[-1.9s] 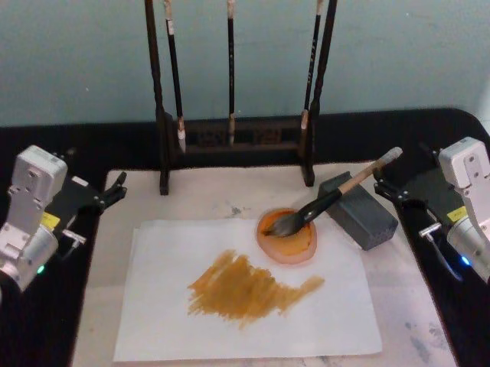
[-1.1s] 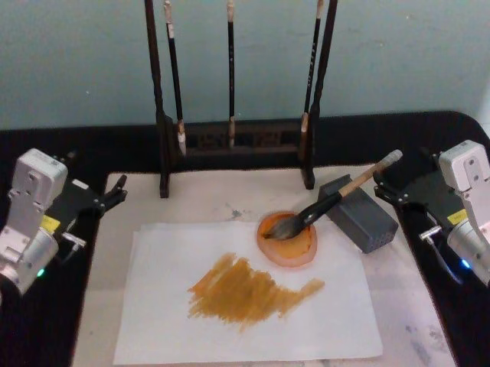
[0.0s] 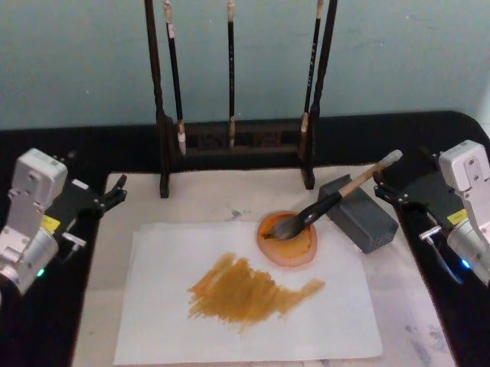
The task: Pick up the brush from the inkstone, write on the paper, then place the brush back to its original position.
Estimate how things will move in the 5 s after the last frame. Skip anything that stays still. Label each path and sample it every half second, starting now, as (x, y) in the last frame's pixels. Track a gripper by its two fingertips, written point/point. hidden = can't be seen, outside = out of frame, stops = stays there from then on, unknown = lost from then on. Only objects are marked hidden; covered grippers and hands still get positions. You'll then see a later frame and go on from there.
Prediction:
large calligraphy brush with wooden handle: (327, 199) (327, 199) (327, 199) (327, 199) (327, 199) (327, 199) (327, 199) (327, 199) (327, 199) (330, 197) (331, 179)
robot's right gripper: (375, 170)/(420, 145) (387, 176)/(433, 155) (415, 171)/(447, 182) (398, 153)/(415, 177) (380, 143)/(396, 169) (375, 139)/(390, 165) (378, 143)/(388, 161) (382, 150)/(386, 156) (383, 151)/(386, 156) (383, 149)/(386, 154) (387, 119)/(390, 123)

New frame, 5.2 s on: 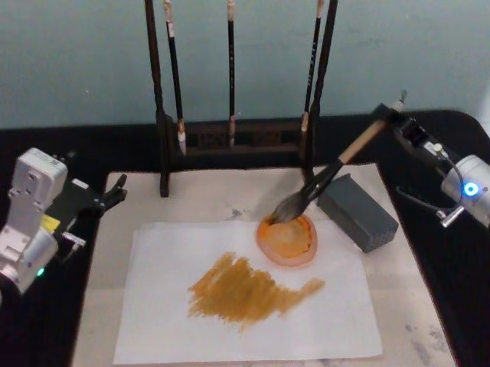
large calligraphy brush with wooden handle: (331, 170) (316, 151) (294, 157) (263, 183) (241, 218) (242, 225) (253, 211) (246, 218) (233, 231) (229, 236) (240, 225)
robot's right gripper: (382, 105)/(385, 110) (346, 71)/(352, 70) (306, 90)/(314, 85) (263, 116)/(270, 110) (231, 151)/(237, 145) (236, 164)/(242, 157) (250, 146)/(256, 139) (246, 141)/(252, 135) (224, 159)/(230, 153) (222, 170)/(227, 163) (235, 158)/(241, 152)

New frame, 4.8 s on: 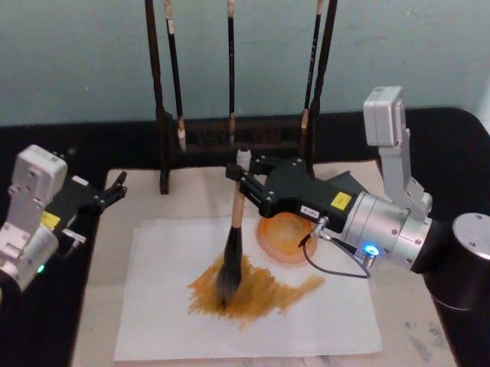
large calligraphy brush with wooden handle: (235, 231) (248, 216) (253, 208) (249, 205) (252, 200) (263, 191) (296, 178) (322, 174) (335, 185) (337, 190) (332, 192)
robot's right gripper: (230, 164)/(236, 158) (244, 151)/(251, 145) (250, 145)/(257, 139) (247, 139)/(254, 133) (246, 139)/(253, 133) (278, 112)/(284, 109) (331, 95)/(336, 97) (381, 106)/(384, 110) (394, 128)/(397, 133) (388, 138)/(391, 143) (383, 143)/(386, 148)

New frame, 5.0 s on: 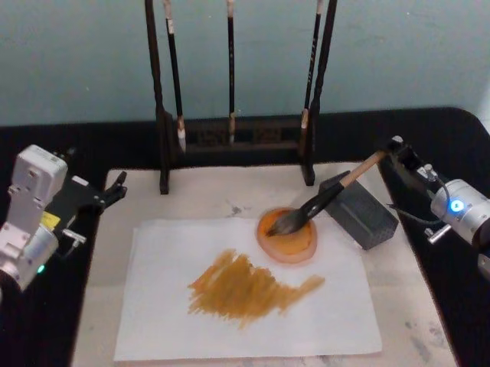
robot's right gripper: (383, 143)/(386, 148) (378, 144)/(381, 150) (378, 147)/(381, 153) (379, 147)/(381, 152) (378, 146)/(382, 153) (374, 139)/(384, 160) (373, 135)/(388, 164) (390, 135)/(409, 165) (393, 117)/(426, 133) (359, 102)/(407, 88) (340, 131)/(385, 114)

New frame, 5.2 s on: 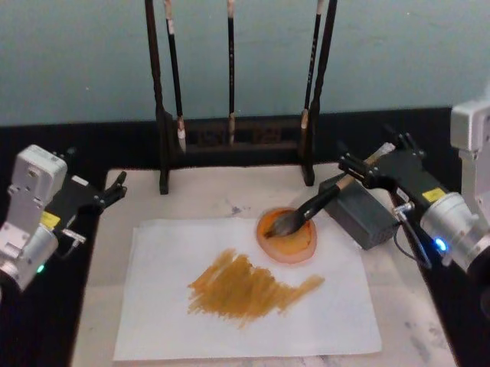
robot's right gripper: (340, 145)/(386, 128) (359, 159)/(406, 148) (362, 163)/(410, 153) stops

